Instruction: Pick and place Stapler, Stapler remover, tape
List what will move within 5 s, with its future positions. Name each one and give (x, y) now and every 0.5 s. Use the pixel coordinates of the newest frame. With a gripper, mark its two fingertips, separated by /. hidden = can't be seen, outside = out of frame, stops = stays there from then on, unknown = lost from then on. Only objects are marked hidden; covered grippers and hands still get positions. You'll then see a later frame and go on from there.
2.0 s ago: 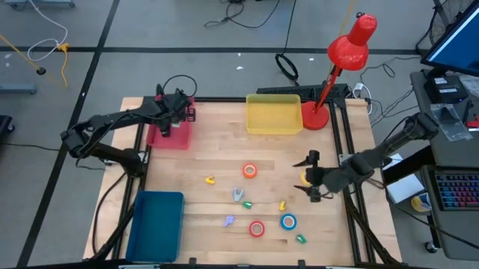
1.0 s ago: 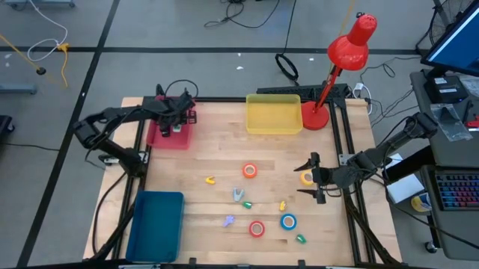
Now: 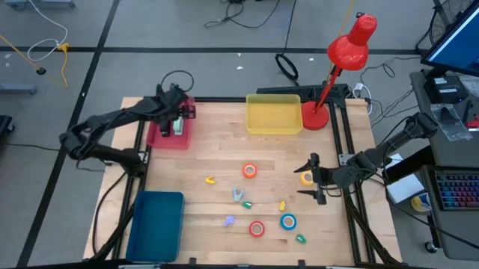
robot's left gripper: (177, 113)/(187, 112) (203, 149)/(208, 158) (209, 171)/(211, 182) (211, 168)/(213, 179) (211, 170)/(214, 181) (211, 173)/(212, 184) (211, 174)/(212, 184) (215, 176)/(216, 185) (214, 177)/(215, 183) (215, 171)/(216, 182) (204, 173)/(205, 184)

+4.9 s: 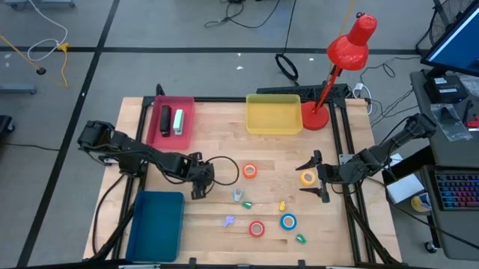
robot's left gripper: (206, 173)/(207, 183) (204, 172)/(204, 183) (207, 172)/(207, 182) (210, 177)/(210, 180) (187, 133)/(189, 136) (167, 130)/(170, 132) (169, 134)/(171, 137) (172, 137)/(174, 140) (170, 136)/(175, 141) (178, 131)/(185, 138) (223, 156)/(225, 165)

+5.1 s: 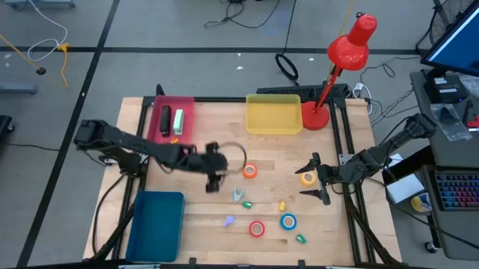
robot's left gripper: (229, 164)/(229, 174) (243, 185)/(242, 193) (250, 193)/(247, 204) (250, 195)/(247, 206) (251, 191)/(248, 202) (250, 192)/(249, 202) (255, 193)/(254, 196) (217, 144)/(217, 147) (178, 131)/(180, 133) (164, 136)/(167, 138) (163, 137)/(166, 139)

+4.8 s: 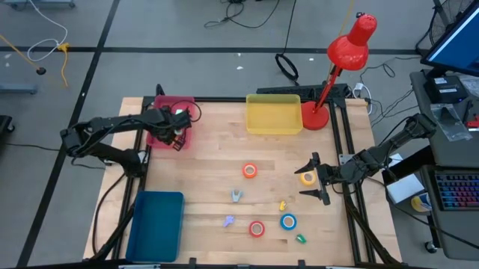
robot's left gripper: (163, 137)/(166, 139) (165, 136)/(168, 138) (167, 138)/(169, 140) (167, 136)/(173, 141) (178, 131)/(185, 136) (221, 140)/(225, 148) (234, 157)/(236, 167) stops
robot's right gripper: (298, 192)/(295, 174) (298, 192)/(295, 174) (298, 192)/(295, 174) (298, 192)/(295, 174) (298, 192)/(295, 174) (297, 192)/(293, 174) (287, 193)/(286, 175) (290, 204)/(288, 188) (291, 210)/(286, 193) (289, 207)/(282, 191) (286, 210)/(279, 195)

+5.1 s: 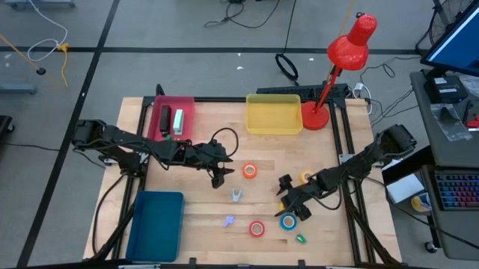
yellow staple remover: (283, 205) (282, 205) (280, 203) (275, 196) (269, 189) (264, 184) stops
robot's left gripper: (233, 161)/(235, 170) (233, 161)/(235, 170) (233, 161)/(235, 170) (240, 173)/(240, 184) (254, 182)/(253, 193) (261, 179)/(261, 190) (264, 178)/(263, 189) (264, 181)/(263, 187) stops
robot's right gripper: (286, 211)/(278, 196) (283, 206)/(279, 197) (282, 203)/(281, 200) (268, 193)/(268, 190) (264, 191)/(263, 188) (263, 187)/(262, 185) stops

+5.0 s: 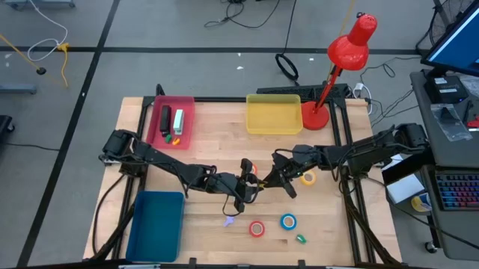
robot's left gripper: (263, 185)/(262, 190) (262, 181)/(260, 189) (263, 180)/(261, 189) (264, 183)/(263, 191) (264, 185)/(264, 189) (263, 183)/(263, 187) (261, 184)/(260, 187) (250, 170)/(250, 174) (200, 132)/(201, 134) (184, 128)/(186, 130) (182, 125)/(184, 128)

